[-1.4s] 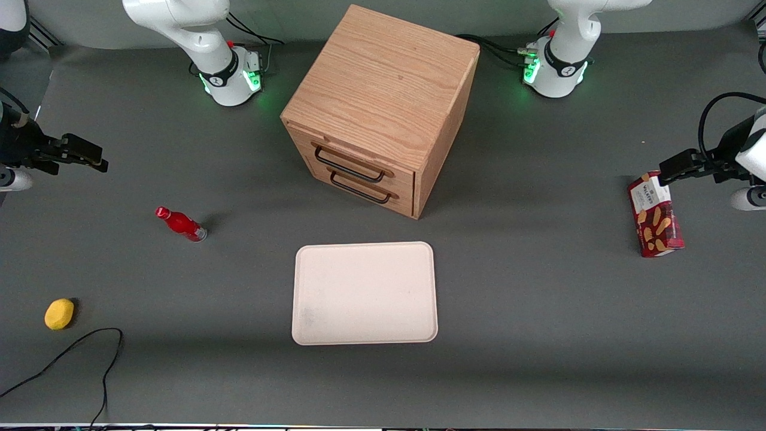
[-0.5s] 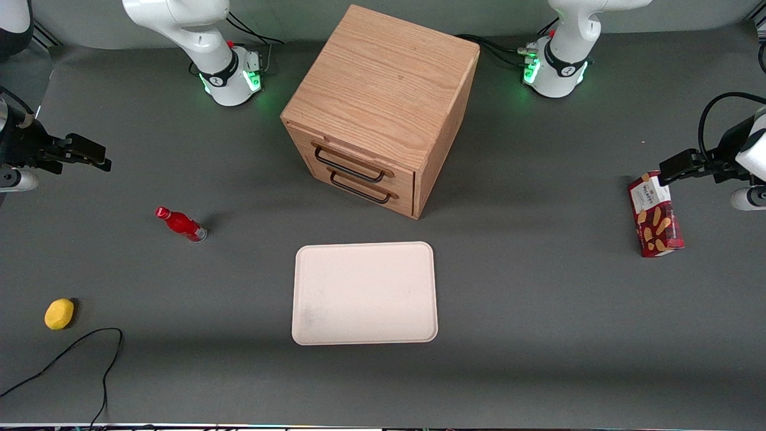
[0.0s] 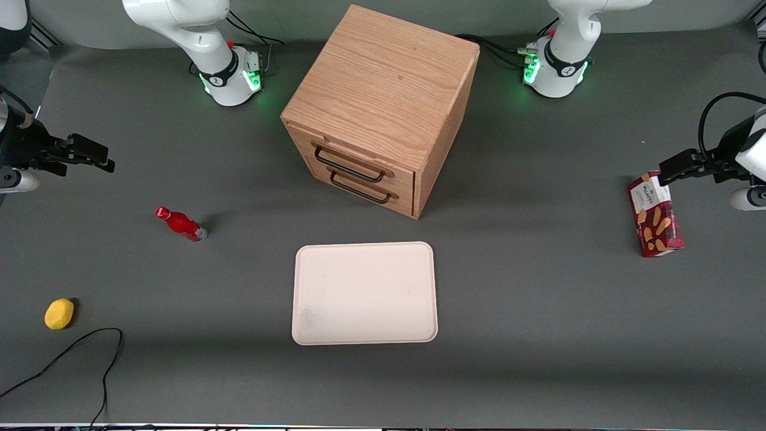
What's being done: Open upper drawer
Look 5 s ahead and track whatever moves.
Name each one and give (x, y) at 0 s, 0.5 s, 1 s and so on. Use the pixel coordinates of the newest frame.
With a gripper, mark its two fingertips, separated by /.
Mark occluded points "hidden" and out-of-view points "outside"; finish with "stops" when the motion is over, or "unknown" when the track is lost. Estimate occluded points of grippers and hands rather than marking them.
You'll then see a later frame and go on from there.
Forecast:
gripper: (70, 172)/(113, 169) (110, 183)/(155, 172) (179, 186)/(221, 168) (253, 186)/(281, 153) (292, 198)/(316, 163) (312, 200)/(333, 166) (324, 193)/(343, 158) (326, 192)/(344, 158) (330, 193)/(348, 160) (333, 197)/(351, 164) (335, 202)/(352, 168)

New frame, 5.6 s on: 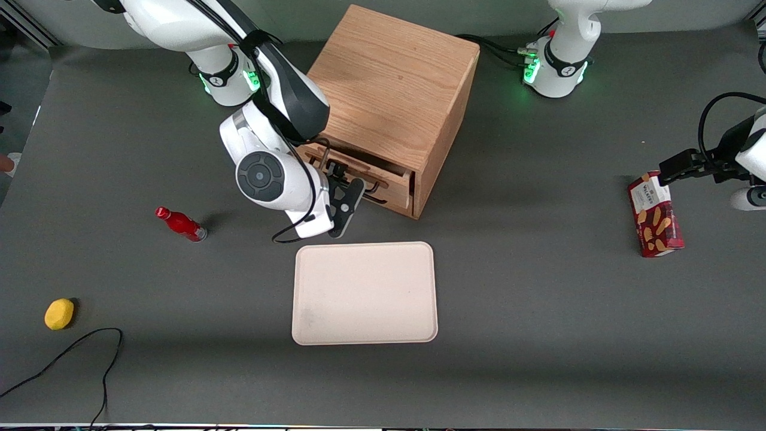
wooden upper drawer with black handle: (369, 123) (364, 133) (360, 142) (355, 150) (354, 154) (350, 161) (347, 168) (342, 176) (339, 182) (336, 188) (333, 194)
gripper: (328, 213)/(344, 179) (325, 223)/(342, 189) (321, 234)/(338, 201) (312, 244)/(331, 210) (311, 250)/(330, 217) (308, 255)/(326, 221) (301, 263)/(320, 229) (295, 274)/(315, 240) (291, 281)/(311, 247) (289, 287)/(309, 253) (284, 294)/(305, 259)

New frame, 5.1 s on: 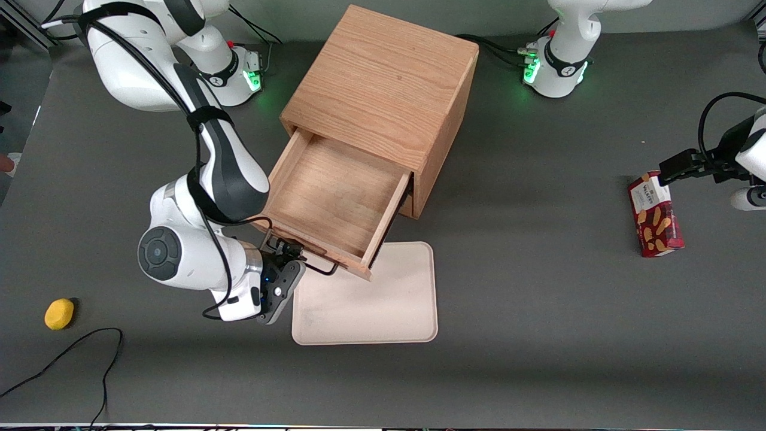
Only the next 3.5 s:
gripper: (283, 295)/(304, 261) (280, 300)/(301, 265) (273, 306)/(296, 270) (241, 306)/(267, 269) (176, 253)/(214, 221) (111, 182)/(154, 170) (78, 172)/(121, 167) (69, 167)/(113, 163)

